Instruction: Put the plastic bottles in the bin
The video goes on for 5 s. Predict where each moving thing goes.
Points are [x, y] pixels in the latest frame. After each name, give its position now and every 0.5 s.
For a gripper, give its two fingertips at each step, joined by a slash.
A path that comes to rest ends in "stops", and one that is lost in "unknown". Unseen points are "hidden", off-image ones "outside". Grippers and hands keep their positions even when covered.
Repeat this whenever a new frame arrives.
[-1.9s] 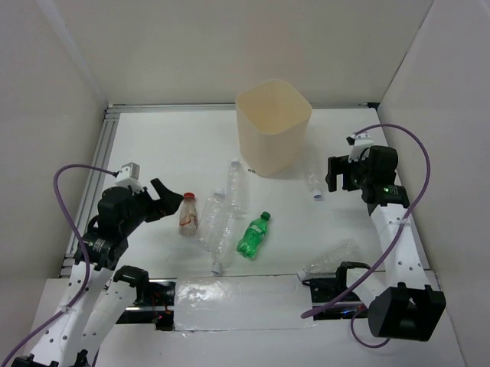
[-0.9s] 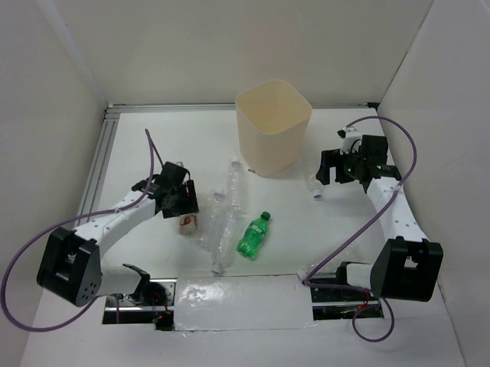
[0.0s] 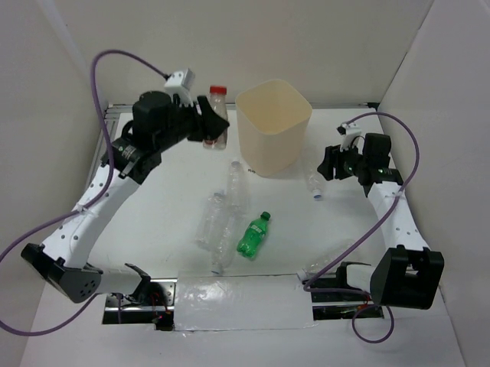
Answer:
small bottle with red cap: [216, 118] [265, 113] hidden hidden hidden hidden hidden hidden hidden hidden hidden
clear bottle with blue-white cap: [313, 178] [313, 178] [313, 178] [317, 175] [340, 131] [317, 84] [272, 99] hidden hidden hidden hidden
clear bottle with white cap: [211, 219] [211, 219] [211, 219] [211, 219] [211, 219] [211, 219] [211, 219] [211, 215] [225, 163] [280, 93] [272, 111]
robot's left gripper: [215, 122]/[230, 123] [267, 98]/[282, 98] [262, 89]/[286, 90] [202, 190]/[226, 196] [213, 195]/[236, 200] [202, 199]/[226, 202] [191, 219]/[216, 219] [203, 226]/[217, 226] [217, 183]/[231, 185] [278, 110]/[291, 112] [265, 90]/[291, 92]
robot's right gripper: [318, 169]/[332, 164] [316, 173]/[336, 167] [310, 177]/[331, 173] [307, 178]/[321, 177] [331, 146]/[349, 144] [309, 100]/[325, 92] [261, 97]/[279, 83] [273, 95]/[292, 81] [290, 178]/[295, 162] [289, 214]/[293, 189] [286, 224]/[286, 196]

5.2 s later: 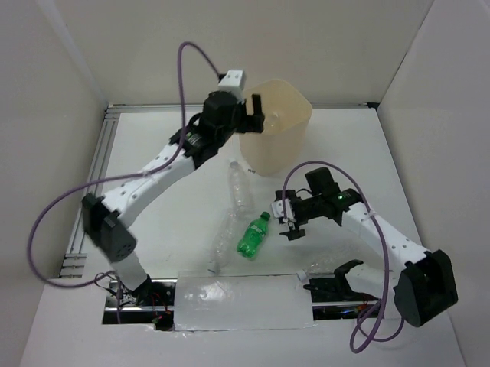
green soda bottle: [253, 236] [253, 236] [259, 230] [257, 108] [279, 125] hidden hidden hidden hidden hidden hidden
slim clear bottle: [224, 242] [227, 242] [227, 242] [227, 242] [227, 242] [230, 237] [276, 97] [279, 90] [282, 123] stops
clear bottle with white cap: [240, 187] [238, 187] [238, 187] [239, 187] [240, 187] [250, 184] stops
robot's left gripper: [236, 114]/[263, 116] [179, 208]/[204, 207] [193, 225]/[216, 227] [208, 228]/[230, 234] [215, 236]/[237, 242] [229, 233]/[242, 239] [267, 98]/[284, 102] [263, 81]/[289, 83] [235, 112]/[262, 117] [210, 211]/[234, 214] [217, 203]/[238, 191]
robot's right gripper: [279, 233]/[271, 206] [266, 242]/[251, 222] [266, 233]/[255, 216] [255, 114]/[264, 91] [276, 106]/[295, 88] [313, 108]/[329, 96] [319, 159]/[332, 148] [318, 186]/[334, 166] [315, 228]/[311, 200] [311, 242]/[303, 215] [292, 224]/[294, 196]

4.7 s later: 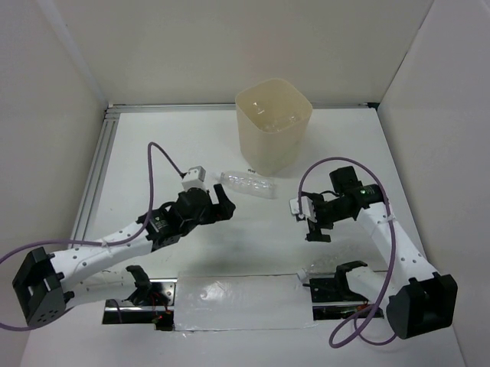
clear bottle with white cap: [330, 259] [330, 259] [330, 259] [330, 259] [330, 259] [330, 259] [328, 259] [298, 245] [281, 174] [277, 98] [271, 97]
robot's left gripper: [210, 209]/[233, 205] [216, 204]/[236, 192] [206, 229]/[223, 229] [273, 243]/[284, 257] [305, 245]/[317, 265] [314, 252]/[325, 273] [318, 257]/[327, 275] [287, 244]/[298, 259] [273, 199]/[288, 213] [264, 101]/[284, 105] [265, 90]/[286, 91]
robot's right gripper: [305, 239]/[300, 211] [280, 214]/[283, 186] [292, 219]/[287, 192] [301, 175]/[319, 161] [320, 168]/[345, 159] [322, 168]/[347, 160] [320, 172]/[345, 165] [328, 165]/[355, 163] [329, 166]/[355, 166] [327, 172]/[353, 170] [316, 181]/[339, 172]

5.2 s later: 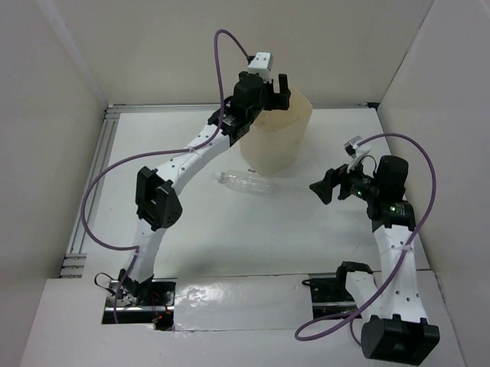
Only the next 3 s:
clear bottle with white cap: [247, 183] [247, 183] [247, 183] [245, 182] [236, 197] [254, 115] [273, 86]
robot's left gripper: [264, 89]/[289, 92] [202, 129]/[229, 133] [177, 221]/[198, 218] [174, 225]/[196, 221] [176, 222]/[197, 219] [174, 204]/[194, 208] [185, 201]/[205, 206]
robot's right gripper: [311, 184]/[331, 172] [276, 202]/[282, 178] [245, 193]/[249, 168] [242, 187]/[245, 165] [243, 212]/[240, 196] [226, 117]/[235, 95] [265, 102]/[281, 88]

